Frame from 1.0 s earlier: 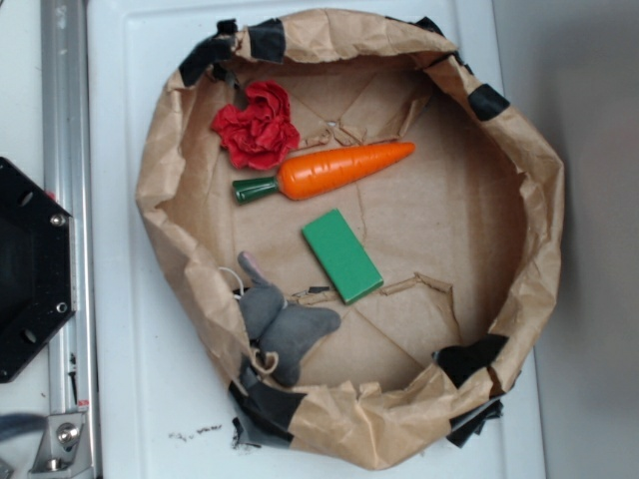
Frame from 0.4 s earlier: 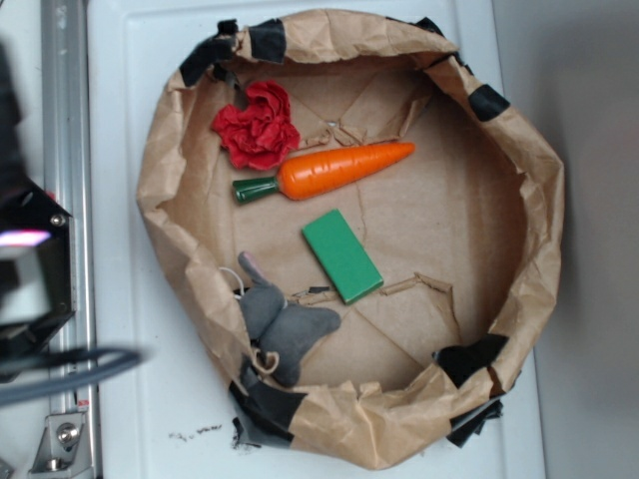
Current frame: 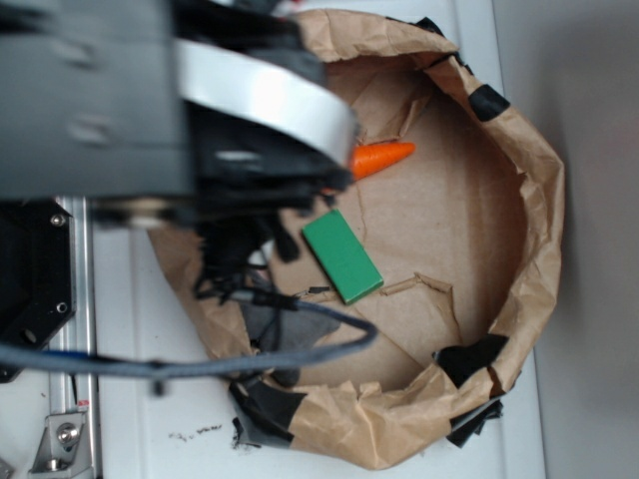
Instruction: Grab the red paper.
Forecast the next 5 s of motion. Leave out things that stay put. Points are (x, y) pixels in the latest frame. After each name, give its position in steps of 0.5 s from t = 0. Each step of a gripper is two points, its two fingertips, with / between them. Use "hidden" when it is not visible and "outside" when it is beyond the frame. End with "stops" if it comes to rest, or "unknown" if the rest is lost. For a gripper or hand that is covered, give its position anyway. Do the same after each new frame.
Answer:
crumpled red paper: hidden hidden (256, 126) (256, 125) (256, 122) (262, 119) (248, 138) (248, 138) (248, 138) hidden hidden
orange toy carrot: (324, 172) (324, 172) (324, 172) (327, 172) (338, 173) (349, 165) (349, 166) (349, 166) (349, 166) (352, 165) (355, 163)
robot's right gripper: (281, 121)/(256, 243) (316, 152)/(262, 228) (316, 152)/(262, 227) (307, 148)/(253, 216) (307, 146)/(264, 200) (324, 172)/(295, 212) (362, 273)/(351, 301) (349, 229)/(321, 292) (319, 150)/(268, 235) (303, 134)/(253, 212) (301, 151)/(255, 221)

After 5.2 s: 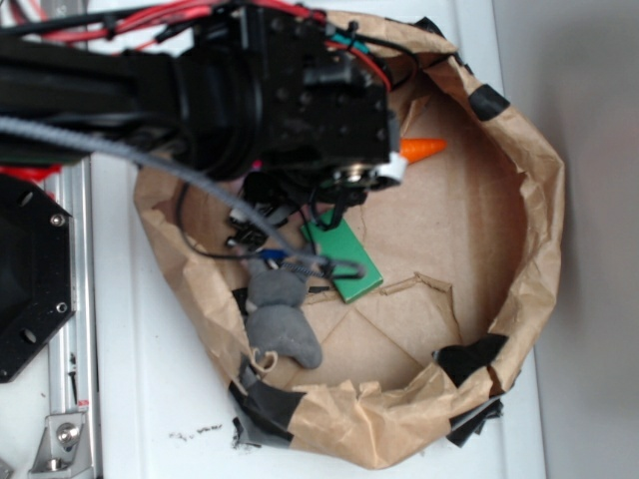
orange toy carrot: (356, 163) (369, 162) (368, 164) (366, 166) (365, 167) (365, 168) (364, 169) (364, 169) (364, 169) hidden hidden
gray plush bunny: (279, 310) (279, 310) (279, 310) (278, 311) (277, 313) (276, 314) (275, 318) (275, 326) stops
robot's right gripper: (298, 155)/(263, 216) (287, 161)/(269, 202) (290, 156)/(271, 199) (279, 150)/(243, 224) (262, 125)/(228, 204) (254, 101)/(226, 182) (235, 77)/(224, 151) (233, 94)/(227, 138) (230, 98)/(225, 137) (250, 128)/(245, 167) (396, 197)/(387, 246)

